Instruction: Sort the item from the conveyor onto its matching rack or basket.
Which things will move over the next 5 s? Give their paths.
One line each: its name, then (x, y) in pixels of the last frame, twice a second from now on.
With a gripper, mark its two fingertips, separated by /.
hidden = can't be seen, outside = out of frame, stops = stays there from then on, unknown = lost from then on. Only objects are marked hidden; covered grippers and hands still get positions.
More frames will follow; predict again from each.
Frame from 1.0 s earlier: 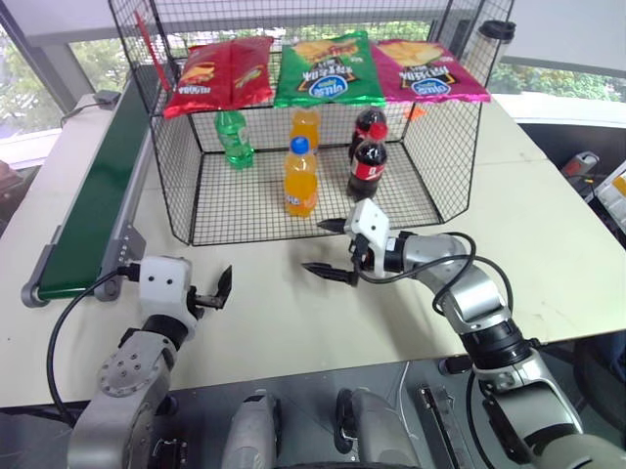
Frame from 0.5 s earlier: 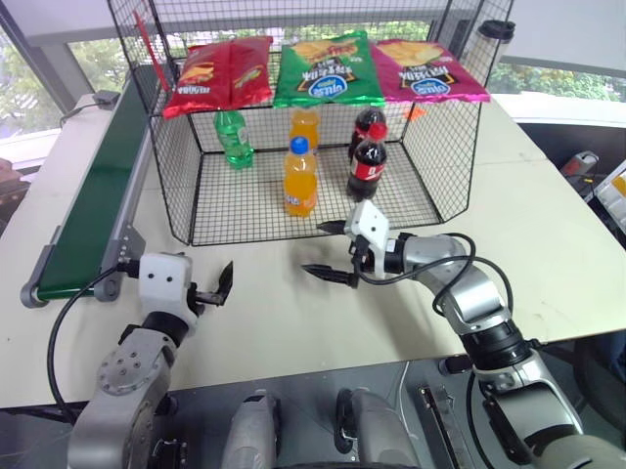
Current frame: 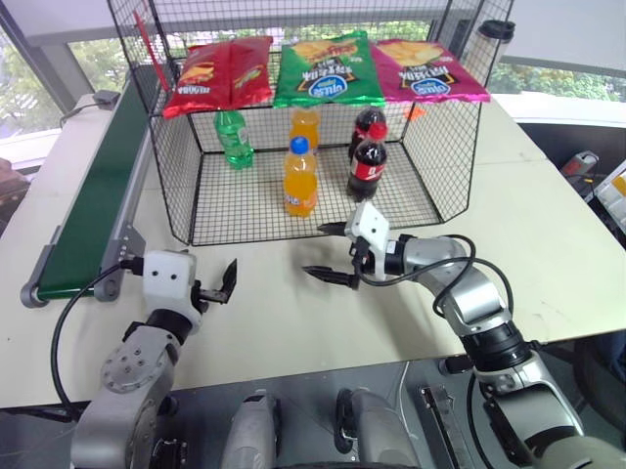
green soda bottle with yellow cap: hidden hidden (128, 66) (117, 88) (103, 110) (90, 140) (71, 179) (51, 225) (46, 235) (62, 211) (129, 201)
left gripper: (186, 250)/(236, 258) (185, 254)/(236, 262) (185, 254)/(236, 262) (168, 249)/(221, 255) (135, 245)/(193, 247) (81, 241)/(144, 237) (52, 250)/(119, 248) (40, 256)/(103, 251) (43, 250)/(90, 243) (61, 229)/(108, 222) (124, 216)/(165, 213)
right gripper: (317, 229)/(302, 268) (316, 230)/(301, 270) (316, 230)/(301, 271) (313, 229)/(299, 271) (305, 224)/(292, 269) (297, 217)/(286, 267) (297, 220)/(287, 270) (298, 221)/(287, 272) (300, 222)/(289, 272) (303, 223)/(292, 272) (312, 224)/(298, 268)

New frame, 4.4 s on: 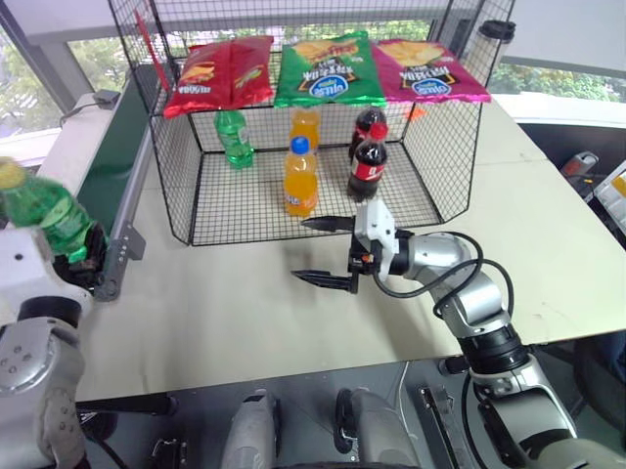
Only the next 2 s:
green soda bottle with yellow cap: (49, 213) (116, 203) (182, 193) (238, 188) (239, 188)
left gripper: (49, 232)/(97, 224) (111, 219)/(154, 215) (173, 206)/(211, 206) (225, 197)/(258, 200) (228, 185)/(255, 189)
right gripper: (301, 223)/(291, 273) (310, 224)/(297, 269) (319, 225)/(304, 266) (326, 226)/(308, 263) (326, 228)/(308, 265)

